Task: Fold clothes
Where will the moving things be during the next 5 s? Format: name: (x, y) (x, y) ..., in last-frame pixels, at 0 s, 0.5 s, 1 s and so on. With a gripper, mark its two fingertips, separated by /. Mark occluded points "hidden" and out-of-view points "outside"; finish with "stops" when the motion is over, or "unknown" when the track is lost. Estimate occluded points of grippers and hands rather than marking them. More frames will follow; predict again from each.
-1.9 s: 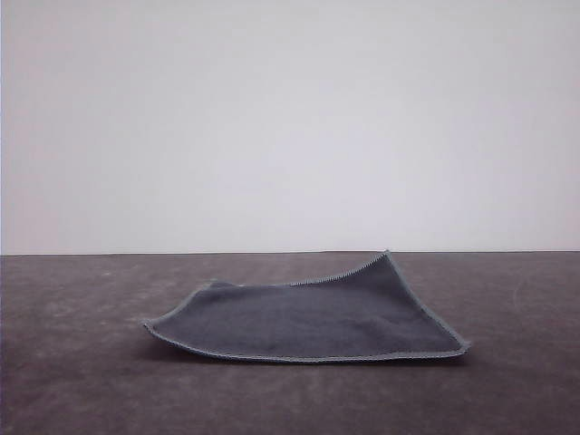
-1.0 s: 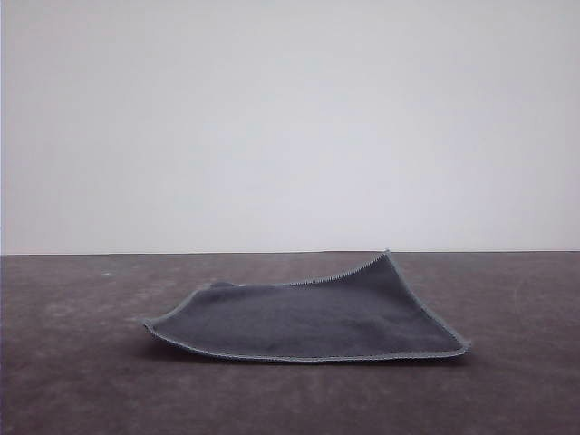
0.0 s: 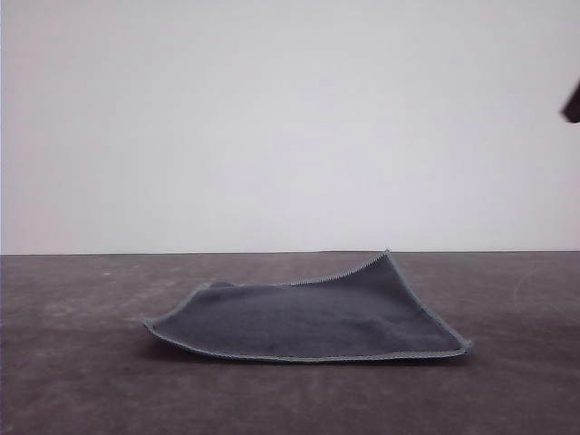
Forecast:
robot's left gripper: outside (3, 129)/(44, 109) (2, 136)/(49, 112) (101, 204)/(144, 170) (157, 283)/(193, 247) (205, 288)/(235, 256) (225, 279)/(252, 249) (224, 284)/(252, 254) (228, 285)/(255, 256) (226, 281)/(227, 281) (221, 284)/(221, 284)
robot's right gripper: (568, 113)/(569, 113) (511, 114)/(545, 130) (508, 115)/(547, 137) (462, 191)/(501, 221) (418, 227)/(449, 256) (385, 231)/(411, 256) (384, 249)/(410, 273) (379, 259)/(403, 282) (368, 262)/(389, 284) (382, 274)/(383, 274) (378, 273)/(378, 273)

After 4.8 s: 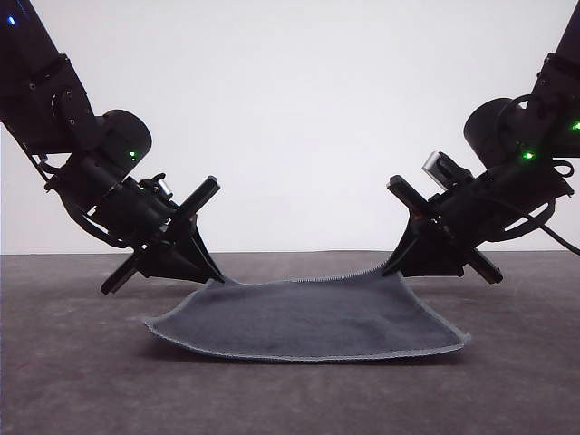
gray and purple cloth: (311, 321) (308, 311) (308, 304) (313, 300) (313, 297) (313, 312) (306, 329) (304, 335) (304, 335) (288, 330) (265, 322)
robot's left gripper: (221, 282)/(222, 282) (212, 275)/(212, 275) (203, 247)/(203, 247) (210, 248)/(210, 248) (195, 245)/(195, 245) (191, 279)/(192, 278) (130, 269)/(157, 253) (75, 168)/(101, 151) (57, 164)/(83, 149) (54, 168)/(79, 152) (55, 167)/(79, 152)
robot's right gripper: (382, 274)/(382, 274) (377, 279)/(377, 279) (378, 234)/(378, 234) (388, 221)/(388, 221) (388, 220)/(388, 220) (413, 255)/(415, 257) (430, 221)/(445, 236) (478, 216)/(512, 248) (448, 293)/(479, 323) (403, 315)/(426, 343) (383, 297)/(383, 297)

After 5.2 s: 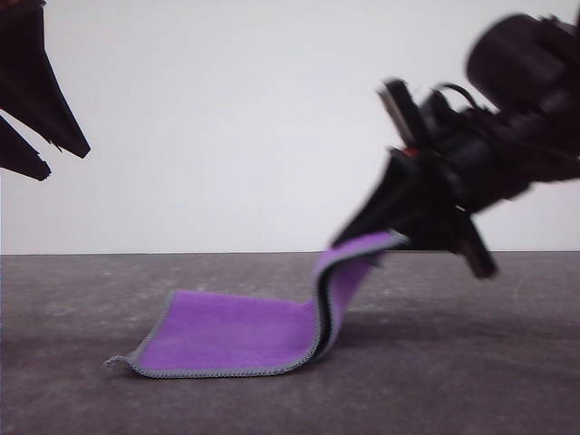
gray and purple cloth: (258, 320) (223, 304) (213, 325) stops
robot's left gripper: (55, 167)/(79, 152) (55, 167)/(79, 152) (57, 164)/(81, 150) (65, 157)/(88, 142) (65, 153)/(88, 139) (80, 142)/(80, 142) (63, 157)/(63, 157) outside outside stops
robot's right gripper: (328, 247)/(328, 247) (195, 256)/(195, 256) (190, 189)/(217, 230) (398, 145)/(429, 163) (470, 184)/(502, 200) (471, 166)/(472, 166) (471, 165)/(472, 166) (471, 166)/(472, 166) (471, 165)/(472, 165) (465, 151)/(466, 152) (488, 145)/(489, 145)

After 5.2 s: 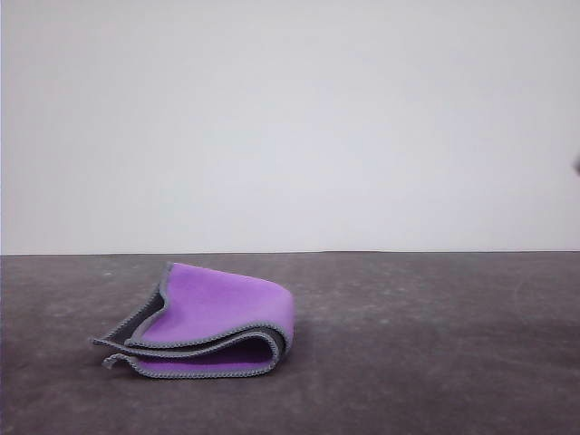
robot's right gripper: (570, 162)/(572, 162) outside outside stops

